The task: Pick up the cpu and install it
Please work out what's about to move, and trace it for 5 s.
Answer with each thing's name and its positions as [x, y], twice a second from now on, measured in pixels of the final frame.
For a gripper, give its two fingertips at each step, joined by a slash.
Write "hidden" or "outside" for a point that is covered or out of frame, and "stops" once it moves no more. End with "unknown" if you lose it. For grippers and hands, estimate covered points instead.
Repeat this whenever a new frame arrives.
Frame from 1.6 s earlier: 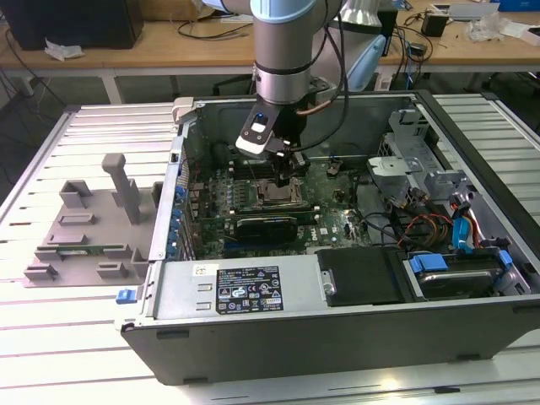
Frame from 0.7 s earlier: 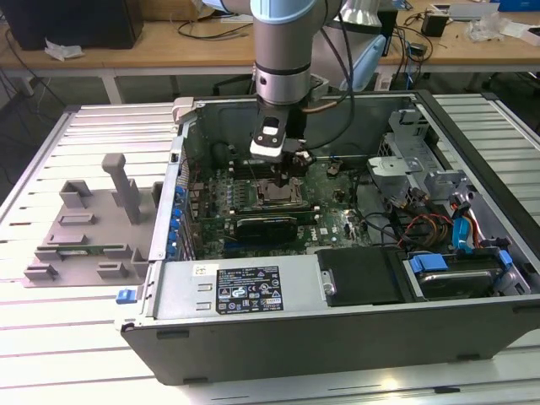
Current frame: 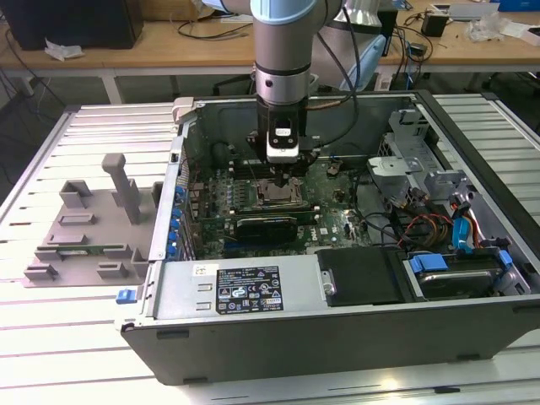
gripper: [282, 185]/[281, 185] [281, 185]/[281, 185] [281, 185]/[281, 185] [281, 185]/[281, 185] [281, 185]/[281, 185] [281, 184]/[281, 185] [279, 185]/[279, 185] [271, 187]/[270, 187] [264, 193]/[264, 193] stops

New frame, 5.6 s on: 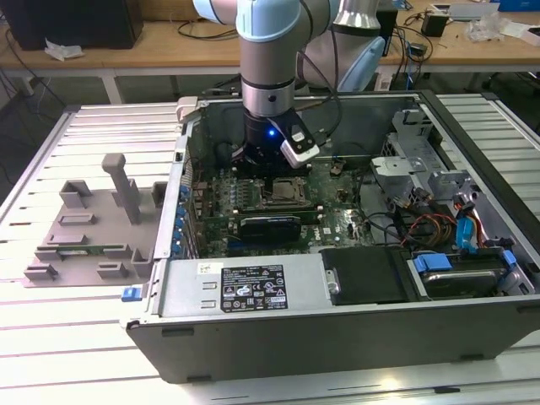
gripper: [270, 191]/[269, 191] [270, 187]/[270, 187] [271, 183]/[270, 183] [271, 180]/[270, 180] [271, 179]/[270, 180] [271, 172]/[271, 172] [271, 169]/[271, 169] [282, 169]/[281, 169] stops

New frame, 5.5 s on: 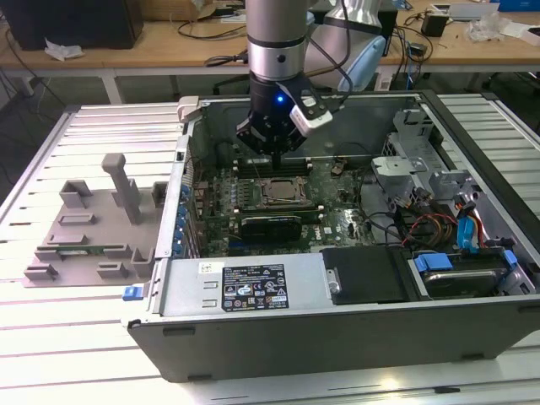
metal CPU socket lever: [256, 170] [256, 170] [256, 170] [256, 170] [258, 169] [260, 168] [268, 169] [268, 169] stops
gripper: [275, 169]/[275, 169] [252, 170]/[251, 170] [246, 167]/[245, 167] [244, 160]/[243, 160] [245, 157]/[245, 157] [256, 157]/[256, 157] [271, 157]/[271, 157] [272, 157]/[272, 157] [272, 159]/[272, 159] [274, 164]/[273, 164] [276, 167]/[276, 168]

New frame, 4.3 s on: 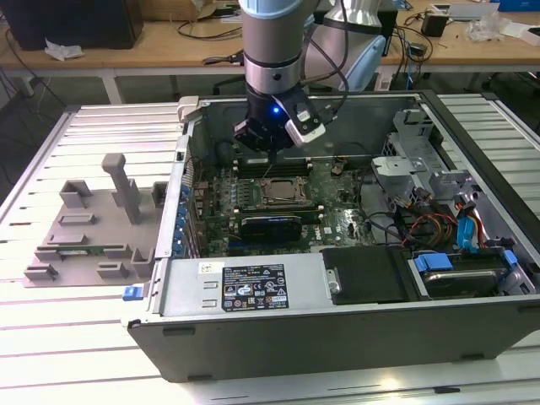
metal CPU socket lever: [269, 170] [271, 170] [273, 171] [276, 171] [278, 171] [279, 173] [279, 175] stops
gripper: [273, 162]/[272, 162] [275, 167]/[275, 167] [276, 168]/[276, 168] [278, 166]/[277, 166] [278, 167]/[278, 167] [281, 171]/[281, 171] [283, 173]/[283, 173] [284, 174]/[283, 174] stops

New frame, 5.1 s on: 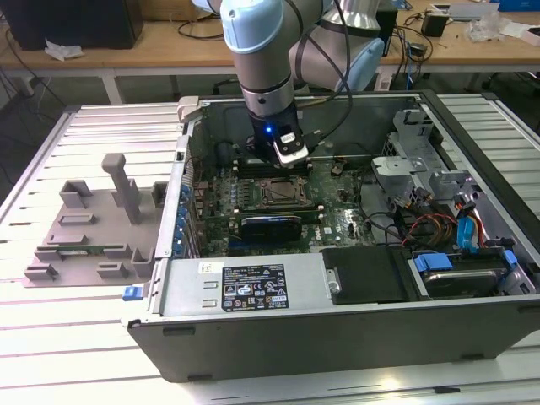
gripper: [287, 175]/[287, 175] [288, 176]/[288, 176] [288, 175]/[288, 175] [289, 172]/[288, 172] [289, 172]/[289, 172] [290, 180]/[290, 180] [291, 184]/[290, 184] [288, 185]/[288, 185] [282, 187]/[282, 187] [283, 180]/[283, 180] [283, 181]/[283, 181]

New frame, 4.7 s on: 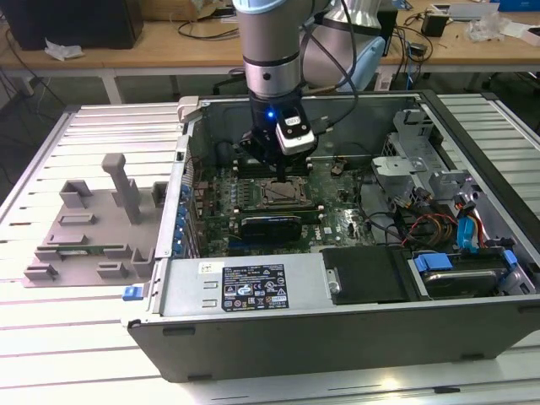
gripper: [283, 181]/[283, 181] [283, 181]/[283, 181] [283, 181]/[283, 181] [283, 181]/[283, 181] [283, 182]/[283, 182] [284, 185]/[283, 185] [284, 188]/[284, 188] [284, 187]/[284, 187] [285, 189]/[284, 189] [285, 189]/[284, 189] [285, 195]/[285, 195]

